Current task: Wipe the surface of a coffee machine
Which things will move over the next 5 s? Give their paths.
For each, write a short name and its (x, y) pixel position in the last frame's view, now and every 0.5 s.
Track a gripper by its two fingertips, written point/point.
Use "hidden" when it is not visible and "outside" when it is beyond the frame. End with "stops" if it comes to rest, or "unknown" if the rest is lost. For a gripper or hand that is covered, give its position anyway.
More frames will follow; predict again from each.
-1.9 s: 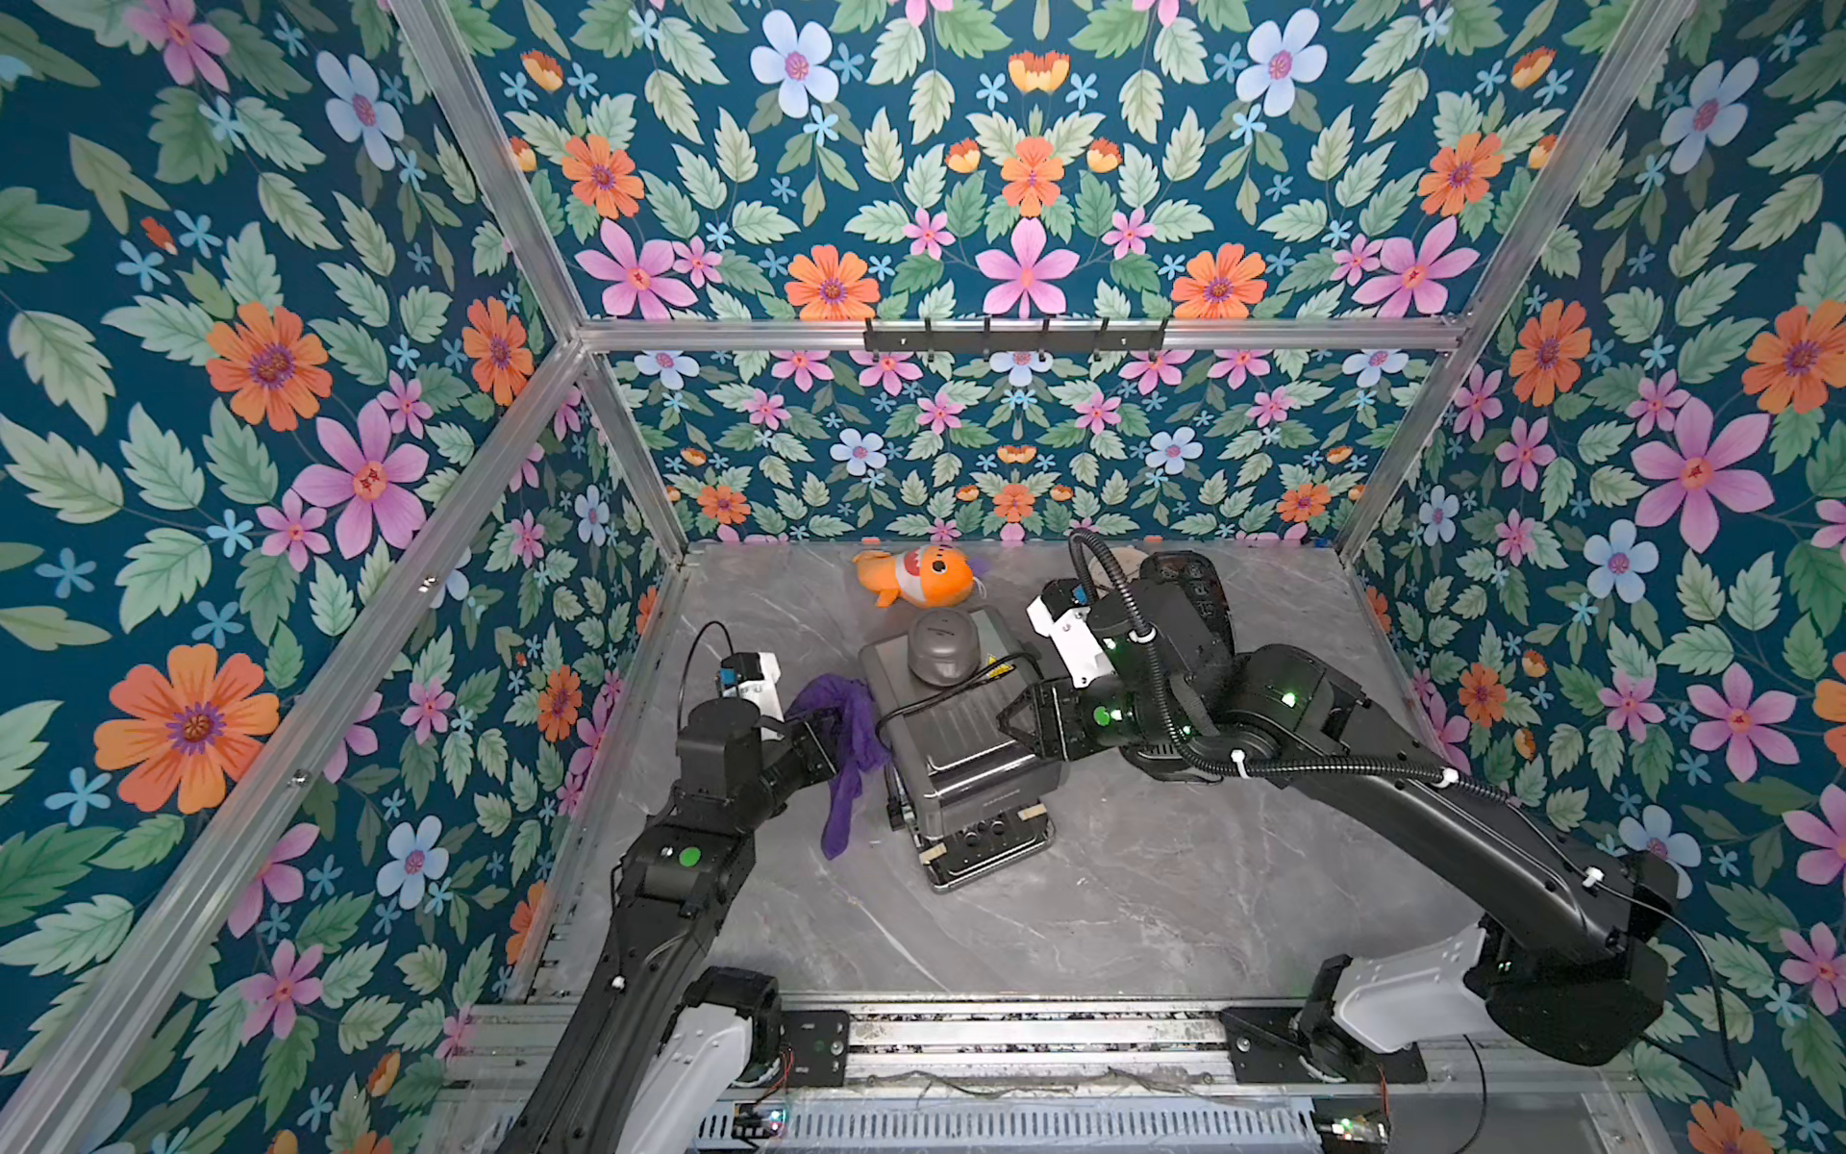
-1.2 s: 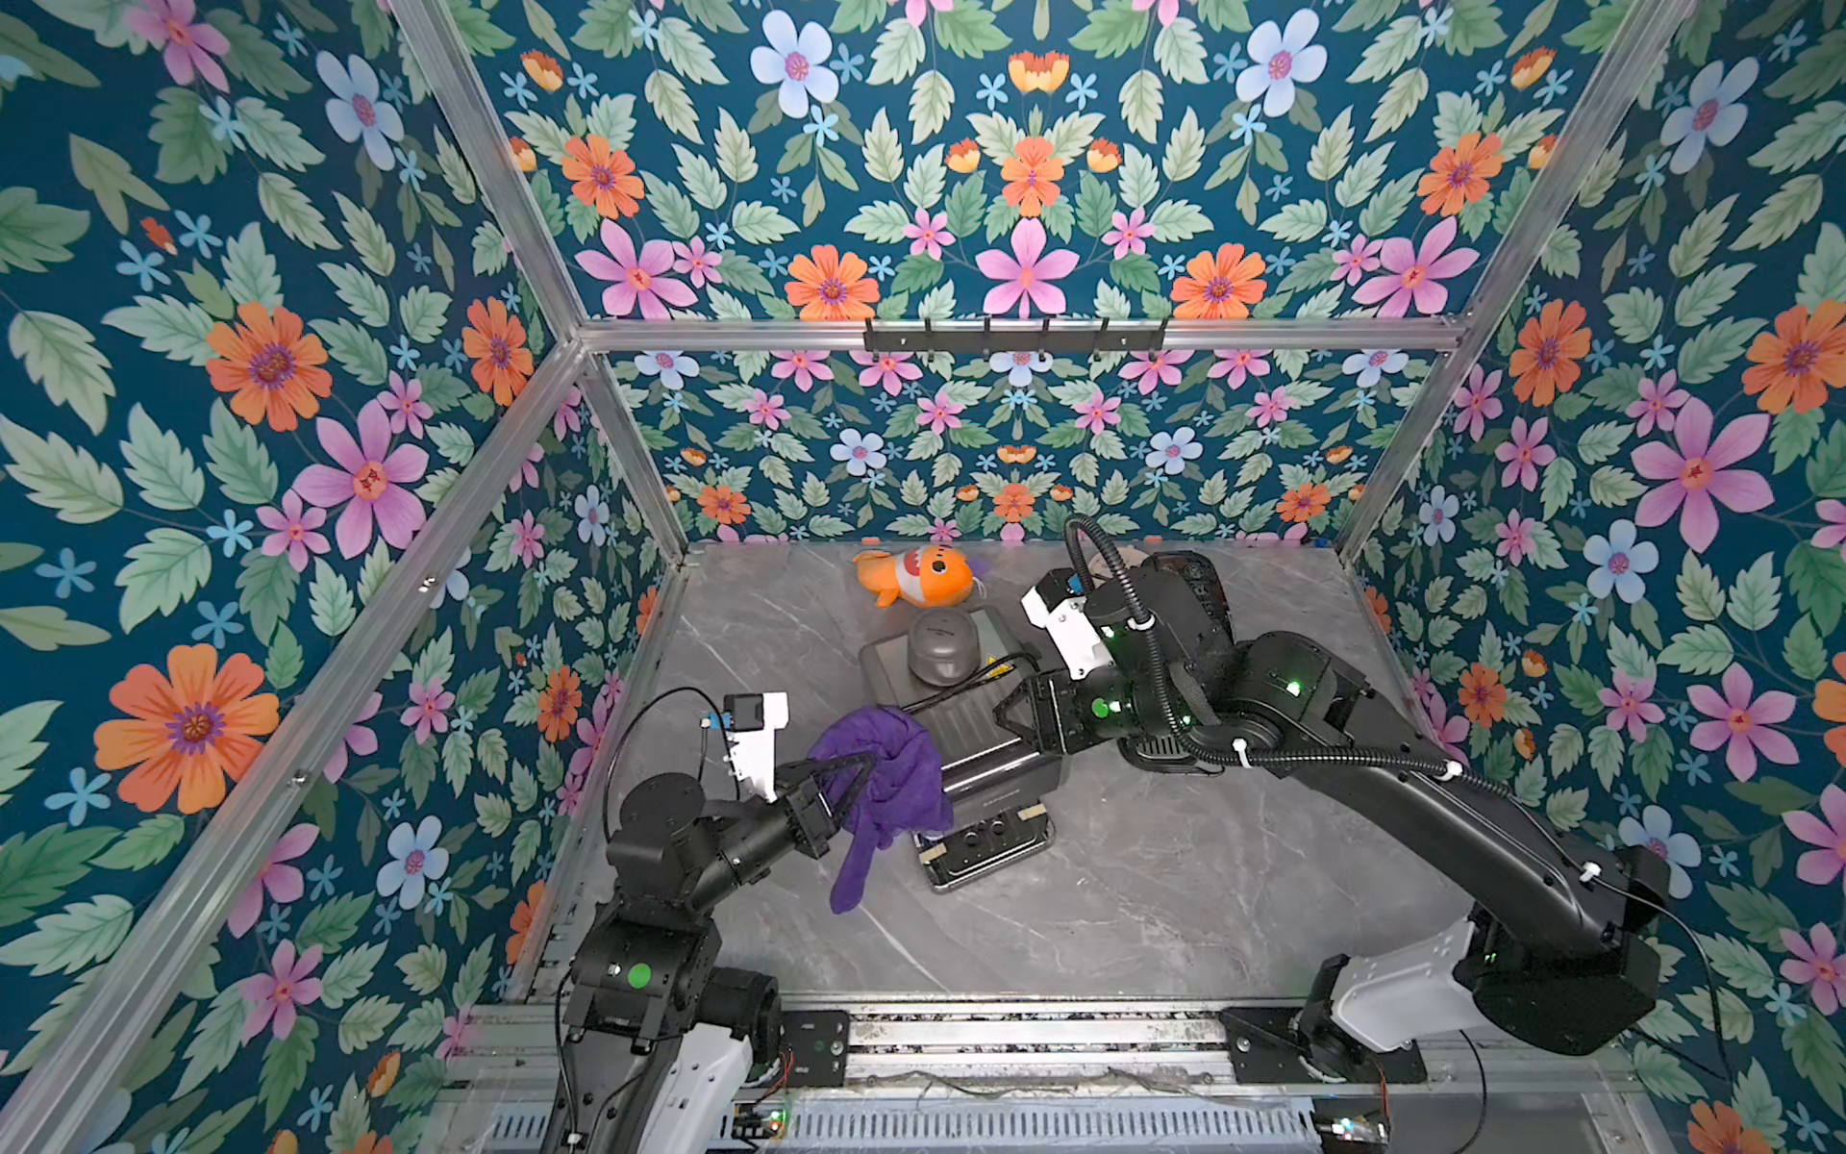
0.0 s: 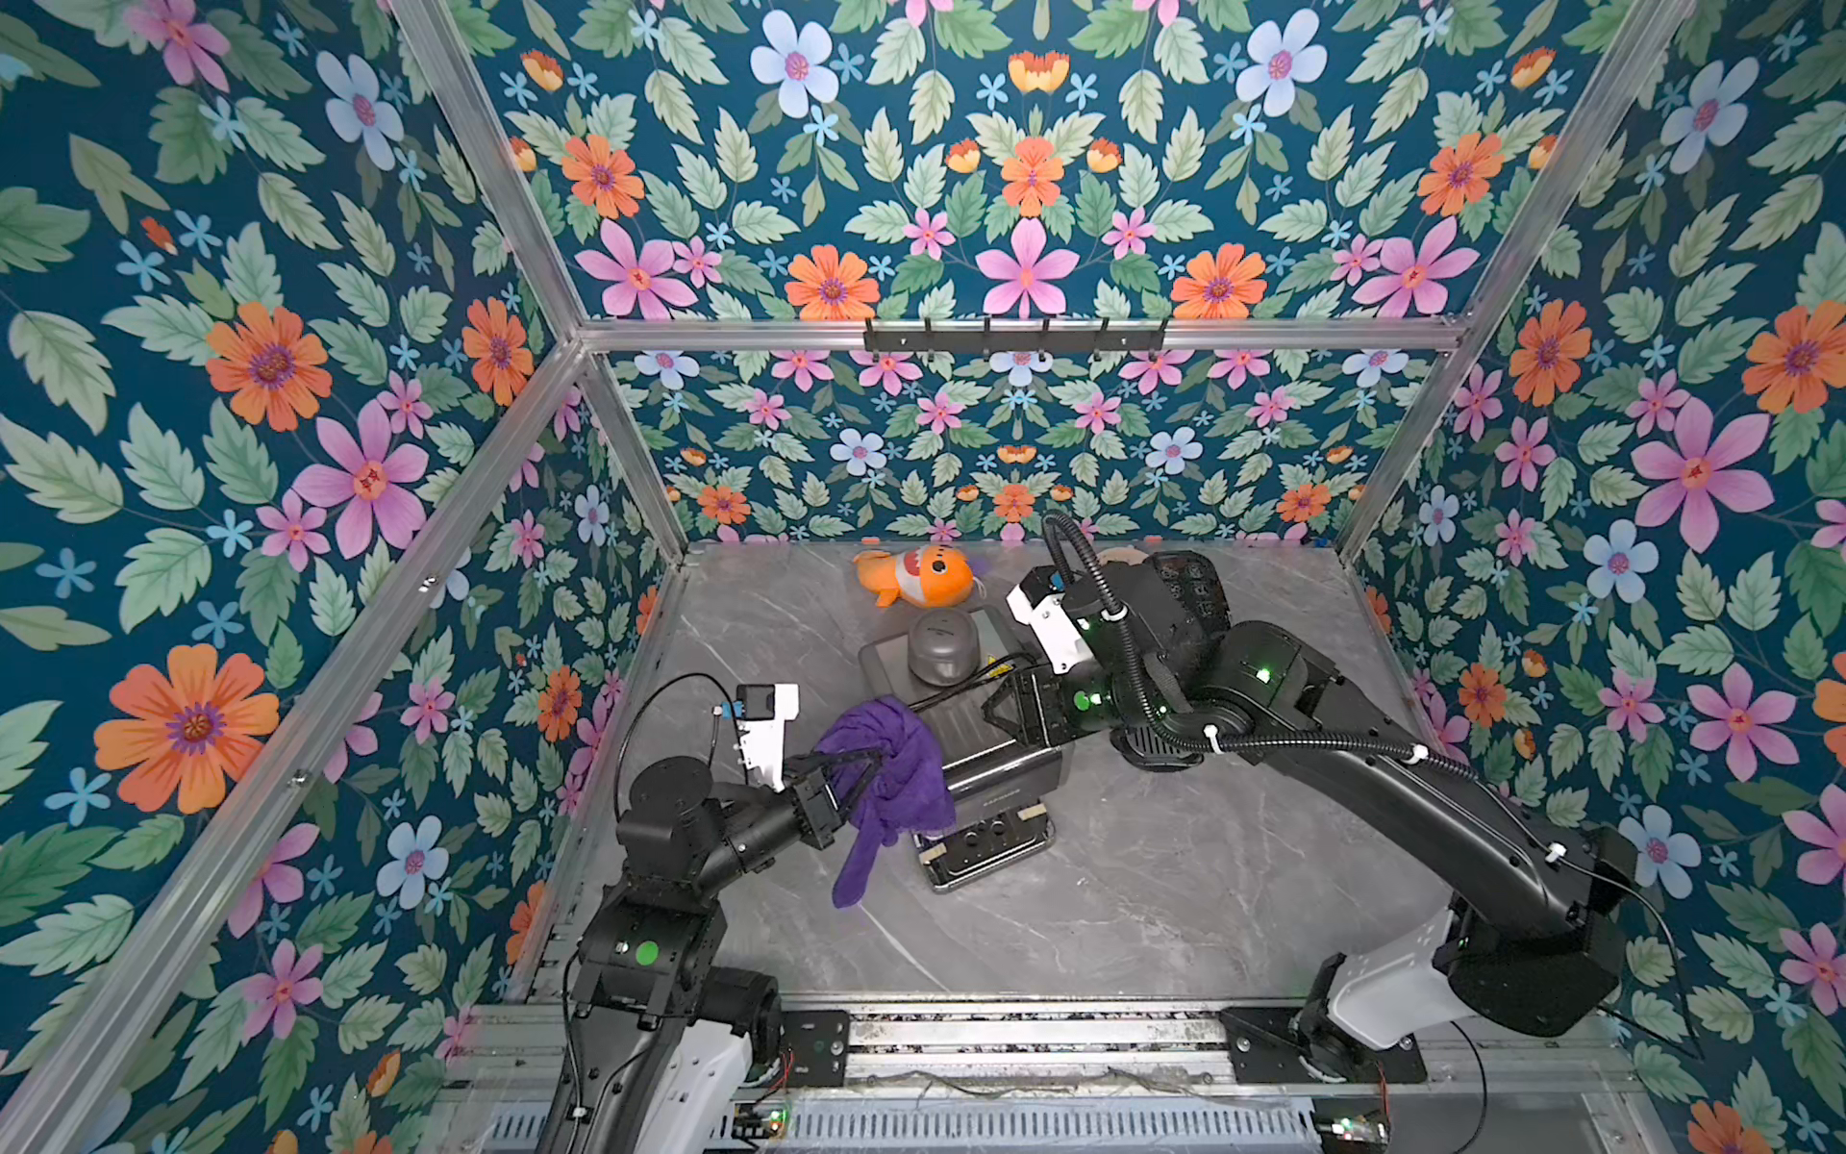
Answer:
purple cloth: (883, 776) (876, 787) (871, 797) (871, 802) (868, 767) (868, 765) (873, 801) (879, 810) (875, 825) (870, 820) (865, 809)
robot's left gripper: (879, 752)/(881, 753) (869, 754)/(872, 754) (865, 757)/(869, 756) (871, 777)/(874, 776) (864, 741)/(867, 740) (860, 738)/(863, 737) (881, 778)/(883, 777) (875, 771)/(878, 770) (881, 818)/(884, 816) (848, 751)/(852, 749) (852, 758)/(857, 756)

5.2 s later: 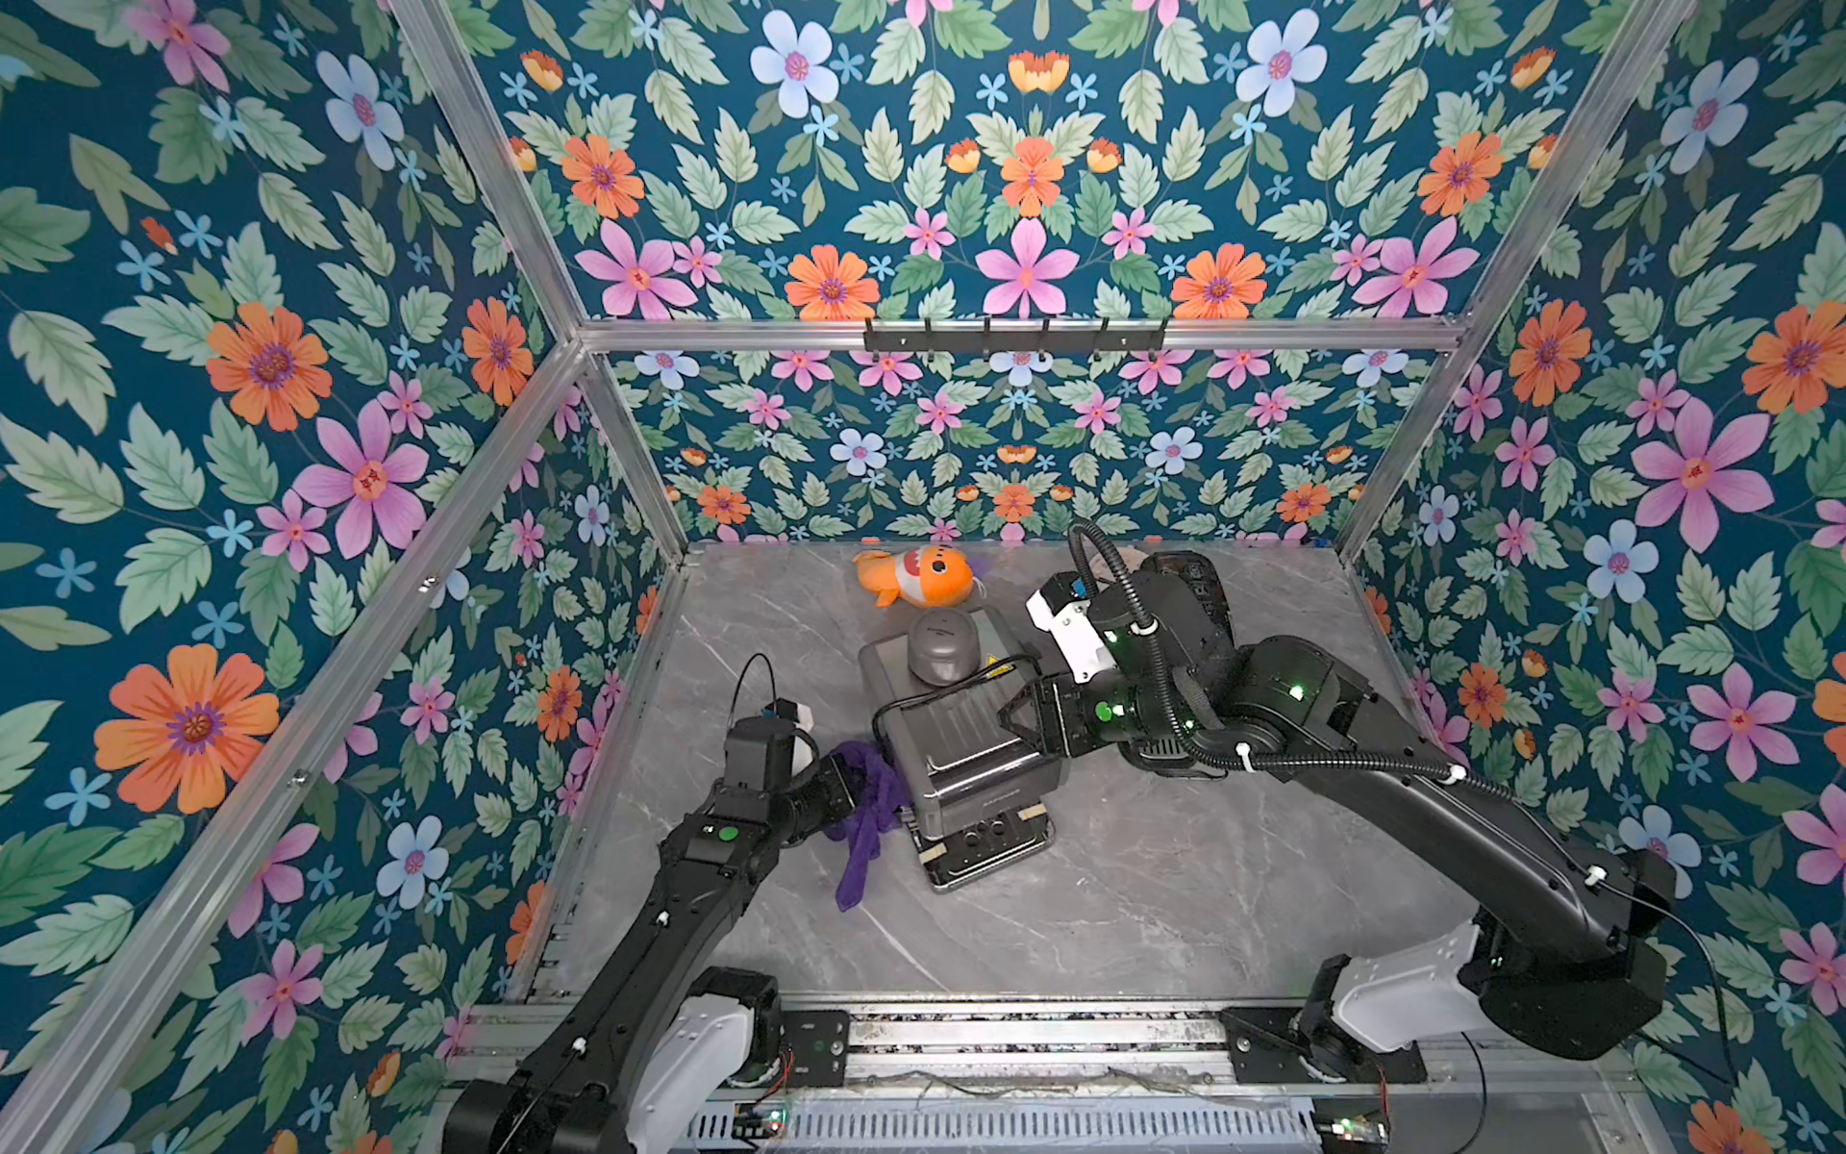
purple cloth: (862, 805) (887, 746) (912, 687) (936, 725) (940, 726) (935, 718) (981, 666) (1054, 611) (1051, 645) stops
robot's left gripper: (860, 777)/(864, 775) (804, 681)/(809, 680) (896, 662)/(898, 665) (932, 700)/(932, 705) (929, 686)/(929, 691) (917, 678)/(915, 683) (897, 646)/(899, 670) (841, 656)/(870, 649) (841, 701)/(871, 687) (842, 724)/(870, 709) (839, 708)/(868, 693)
robot's right gripper: (1003, 717)/(1035, 706) (1007, 704)/(1052, 685) (970, 700)/(1001, 642) (931, 712)/(948, 644) (957, 743)/(957, 670) (937, 699)/(937, 676) (981, 653)/(983, 645) (1102, 564)/(1107, 564) (1047, 624)/(1052, 624) stops

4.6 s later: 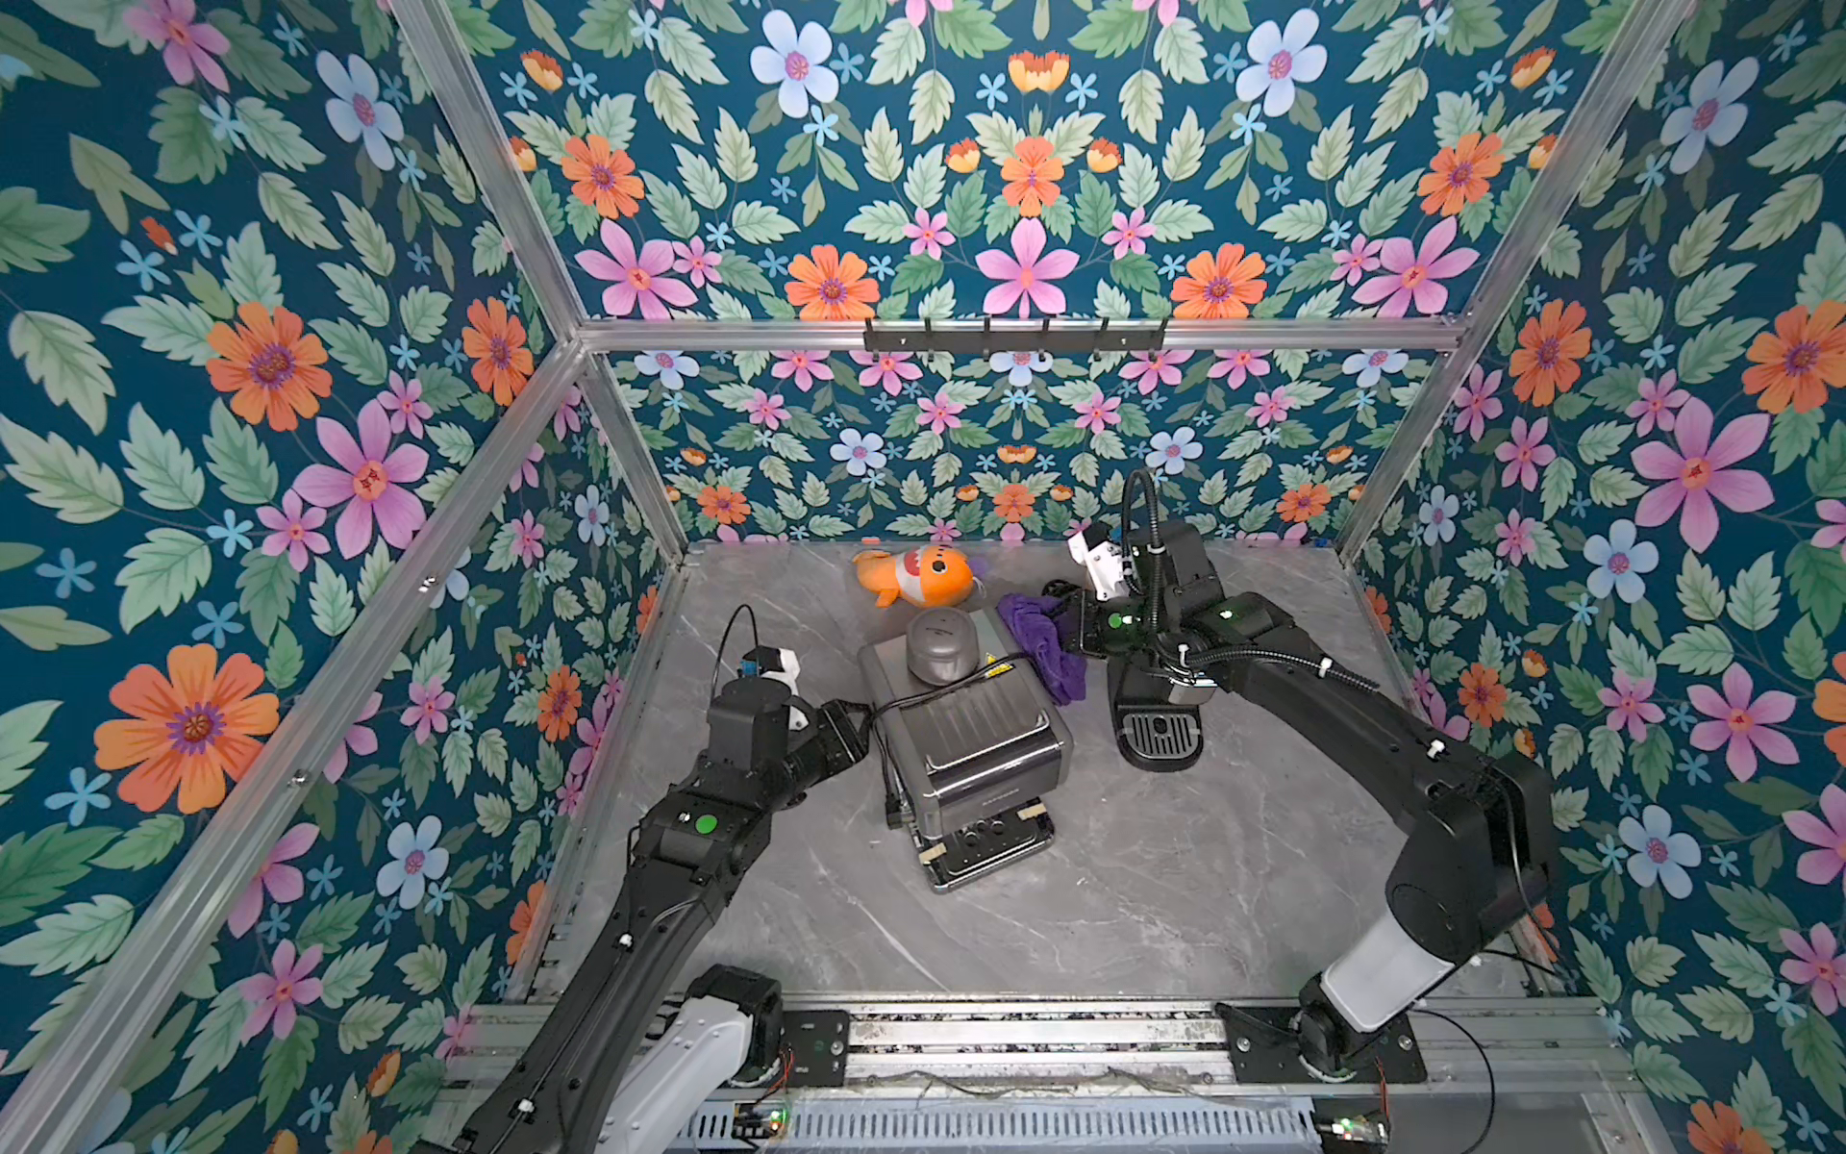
purple cloth: (1044, 646) (1050, 650) (1055, 653) (1055, 654) (1051, 659) (1054, 685) (1056, 713) (1057, 736) (1061, 746) (1073, 745) (1073, 764)
robot's left gripper: (843, 726)/(871, 711) (839, 702)/(867, 687) (844, 705)/(873, 689) (846, 688)/(877, 673) (857, 690)/(886, 675) (857, 690)/(886, 675) (856, 688)/(885, 674) (851, 687)/(879, 672) (846, 688)/(873, 673) (840, 710)/(869, 693) (842, 710)/(870, 693)
robot's right gripper: (1032, 637)/(1037, 638) (1044, 630)/(1050, 631) (1057, 664)/(1063, 664) (1063, 597)/(1069, 598) (1047, 665)/(1054, 666) (1045, 705)/(1052, 705) (1042, 713)/(1048, 714) (1042, 736)/(1048, 737) (1044, 755)/(1050, 756) (1070, 741)/(1077, 742) (1122, 749)/(1129, 751)

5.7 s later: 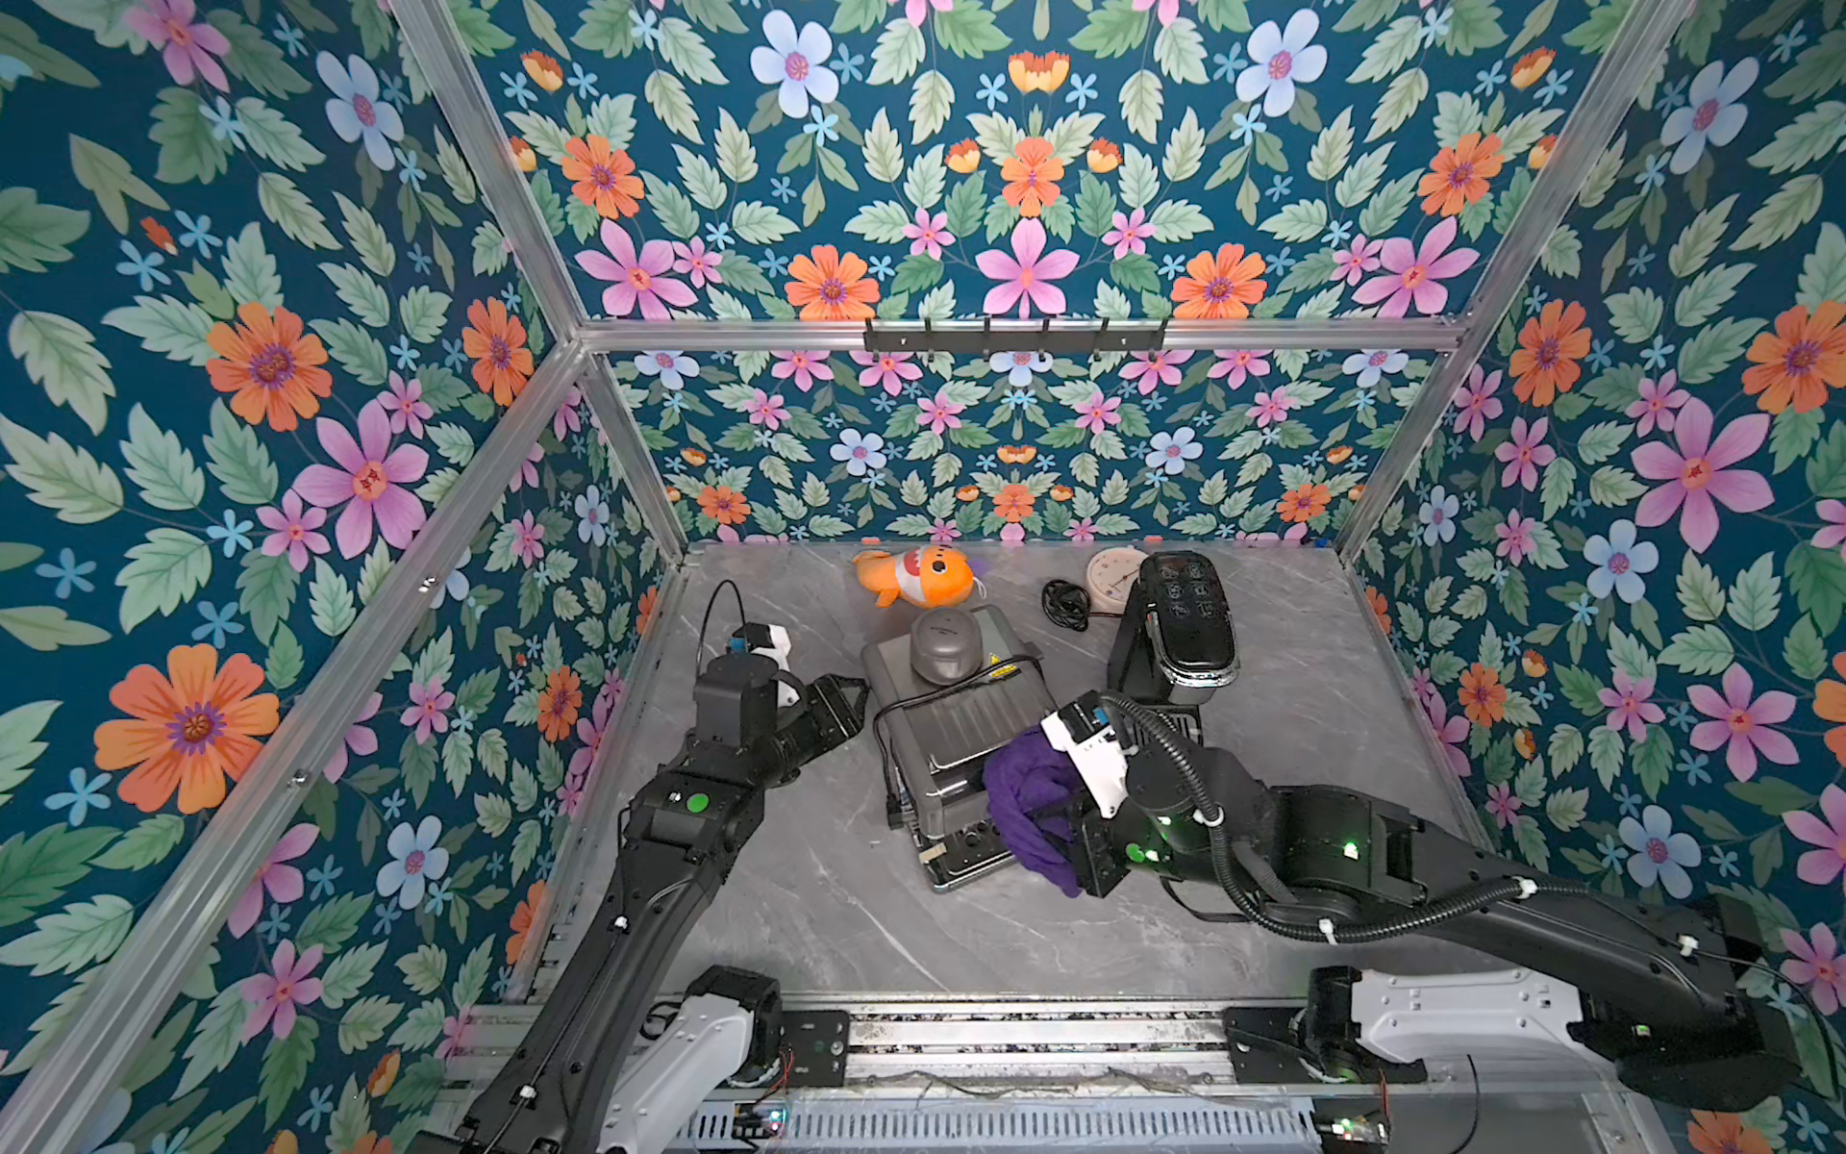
purple cloth: (1035, 808) (966, 840) (1125, 822) (1083, 817) (1051, 818) (1031, 829) (1011, 840) (999, 848) (1011, 846) stops
robot's right gripper: (1028, 817)/(1034, 812) (970, 850)/(976, 843) (1122, 838)/(1129, 836) (1062, 821)/(1067, 821) (1048, 793)/(1051, 794) (1027, 793)/(1031, 793) (1003, 807)/(1005, 808) (985, 818)/(987, 820) (1005, 805)/(1007, 807) (1011, 851)/(1016, 854) (1000, 851)/(1005, 854)

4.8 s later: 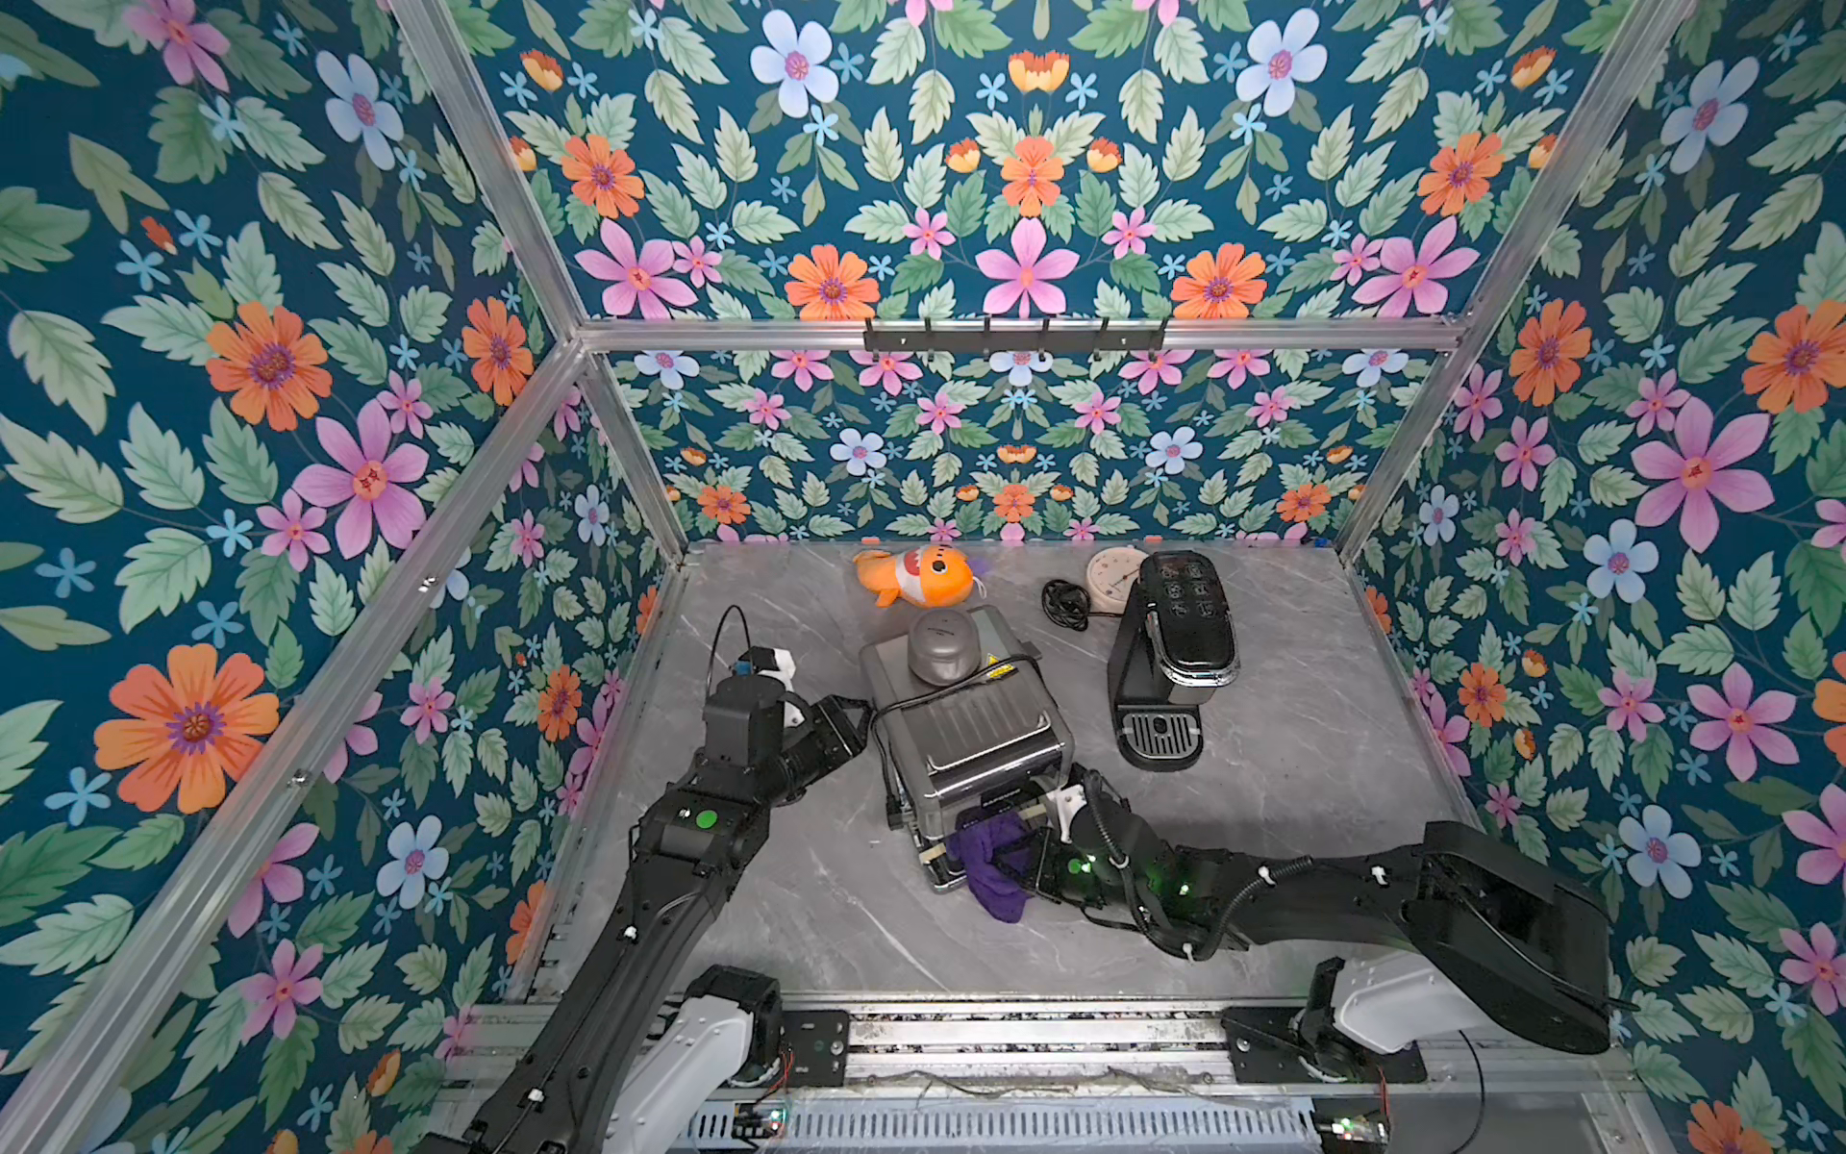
purple cloth: (995, 860) (1051, 827) (1060, 835) (1035, 847) (1008, 855) (984, 860) (954, 859) (964, 857) (996, 855) (1045, 835) (1043, 833)
robot's right gripper: (995, 858)/(1000, 860) (1050, 812)/(1054, 815) (1067, 812)/(1070, 814) (1021, 836)/(1025, 838) (1016, 831)/(1019, 833) (985, 831)/(986, 834) (964, 835)/(964, 838) (982, 820)/(983, 824) (1007, 835)/(1009, 840) (1055, 795)/(1058, 799) (1052, 817)/(1056, 819)

